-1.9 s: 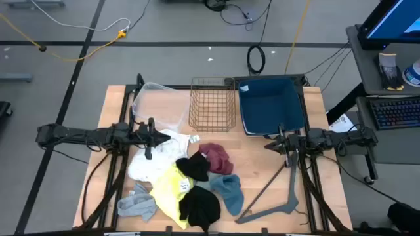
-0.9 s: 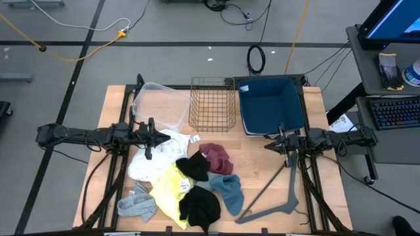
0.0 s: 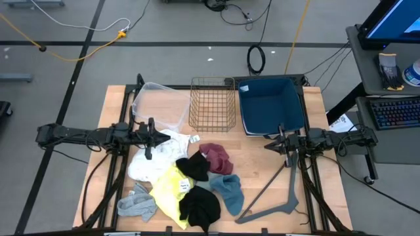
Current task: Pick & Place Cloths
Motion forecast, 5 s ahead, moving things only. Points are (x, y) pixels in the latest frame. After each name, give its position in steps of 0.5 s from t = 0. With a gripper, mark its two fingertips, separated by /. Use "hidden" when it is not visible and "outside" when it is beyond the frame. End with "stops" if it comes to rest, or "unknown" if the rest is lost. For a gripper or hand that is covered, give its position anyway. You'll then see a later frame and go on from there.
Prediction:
robot's left gripper: (171, 138)/(171, 139) (171, 138)/(171, 139) (171, 134)/(171, 135) (171, 133)/(171, 134) (170, 131)/(171, 133) (170, 131)/(171, 133) (170, 131)/(171, 133) (170, 131)/(171, 133) (170, 132)/(171, 133) (170, 137)/(170, 138) (165, 154)/(164, 156)
robot's right gripper: (264, 148)/(264, 148) (264, 148)/(264, 148) (264, 148)/(264, 147) (266, 145)/(266, 145) (266, 145)/(266, 145) (266, 145)/(266, 145) (264, 148)/(264, 148) (250, 169)/(250, 169) (240, 183)/(239, 181) (229, 190)/(225, 180) (224, 181)/(221, 170)

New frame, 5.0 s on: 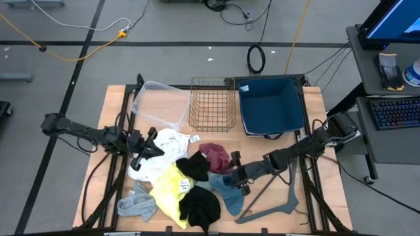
blue sock: (229, 192) (229, 192) (229, 192) (217, 182) (218, 173) (220, 175) (220, 177) (219, 170) (216, 165) (213, 160) (212, 158)
robot's left gripper: (165, 154)/(164, 156) (166, 153)/(165, 154) (169, 156)/(169, 157) (178, 158)/(178, 159) (186, 156)/(186, 158) (192, 157)/(192, 158) (204, 158)/(201, 169) (213, 157)/(209, 174) (214, 151)/(211, 167) (214, 150)/(213, 160) (214, 154)/(214, 155)
robot's right gripper: (224, 181)/(221, 170) (222, 180)/(219, 171) (220, 175)/(220, 174) (214, 168)/(214, 168) (223, 163)/(223, 163) (225, 167)/(225, 167) (224, 167)/(224, 167) (221, 159)/(221, 159) (219, 157)/(219, 157) (216, 158)/(216, 158) (215, 161)/(215, 158)

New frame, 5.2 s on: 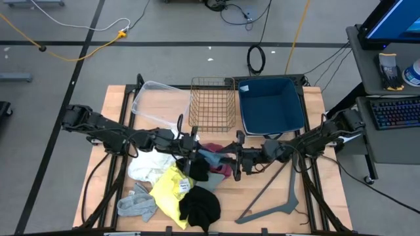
blue sock: (212, 158) (201, 138) (183, 105) (170, 89) (163, 89) (162, 95) (165, 101) (166, 106) (165, 108) stops
robot's left gripper: (213, 154)/(213, 154) (199, 134)/(199, 134) (177, 95)/(177, 95) (165, 77)/(165, 77) (161, 81)/(161, 81) (160, 86)/(160, 86) (165, 92)/(165, 92) (167, 98)/(167, 98) (164, 102)/(164, 102) (165, 108)/(165, 108) (167, 110)/(168, 111)
robot's right gripper: (215, 158)/(215, 151) (225, 161)/(226, 151) (232, 164)/(232, 154) (236, 169)/(236, 159) (236, 171)/(236, 161) stops

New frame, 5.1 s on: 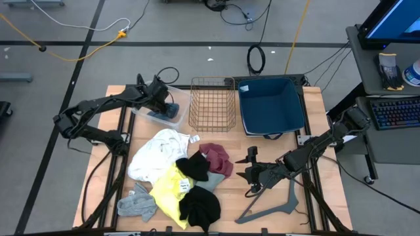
light gray-green sock: (209, 182) (209, 182) (209, 182) (209, 182) (209, 182) (208, 182) (208, 182) (208, 182) (210, 170) (214, 152) (211, 143)
robot's left gripper: (166, 110)/(169, 111) (165, 107)/(173, 111) (162, 101)/(169, 107) (165, 112)/(169, 123) (167, 118)/(169, 129) (167, 119)/(169, 130) (168, 116)/(170, 128) (169, 117)/(171, 128) (188, 124)/(187, 138) (204, 137)/(198, 154) (211, 137)/(207, 154)
robot's right gripper: (236, 173)/(235, 163) (236, 179)/(234, 169) (230, 185)/(227, 174) (224, 181)/(222, 171) (217, 183)/(215, 173) (216, 181)/(214, 172) (216, 183)/(215, 179) (216, 183)/(215, 182) (220, 168)/(220, 167) (223, 146)/(223, 145) (216, 140)/(216, 140)

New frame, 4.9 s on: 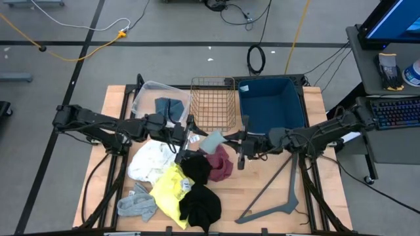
light gray-green sock: (212, 143) (207, 144) (204, 141) (201, 138) (198, 135) (187, 114) (177, 93) (167, 87) (158, 94) (158, 99) (160, 103)
robot's left gripper: (210, 137)/(206, 154) (211, 137)/(207, 153) (210, 142)/(209, 148) (209, 143)/(209, 143) (199, 127)/(199, 127) (179, 95)/(179, 95) (172, 85)/(172, 85) (163, 83)/(163, 83) (155, 89)/(155, 89) (156, 97)/(156, 97) (158, 103)/(159, 103)
robot's right gripper: (218, 139)/(218, 139) (211, 139)/(211, 139) (210, 147)/(210, 146) (213, 158)/(212, 152) (225, 178)/(222, 166) (237, 183)/(234, 172) (245, 188)/(242, 178) stops

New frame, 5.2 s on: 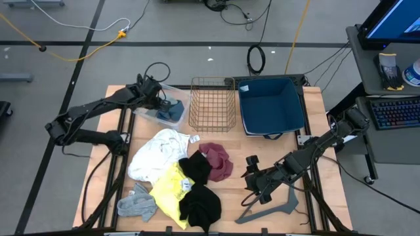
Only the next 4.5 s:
robot's left gripper: (159, 103)/(159, 103) (159, 104)/(161, 105) (156, 104)/(164, 106) (157, 99)/(166, 103) (162, 107)/(168, 113) (171, 124)/(173, 134) (173, 130)/(173, 143) stops
robot's right gripper: (245, 188)/(241, 178) (245, 188)/(241, 178) (245, 188)/(241, 178) (245, 188)/(241, 178) (244, 189)/(241, 178) (243, 189)/(240, 179) (234, 180)/(231, 170) (224, 173)/(222, 163) (222, 169)/(220, 160) (223, 166)/(222, 162)

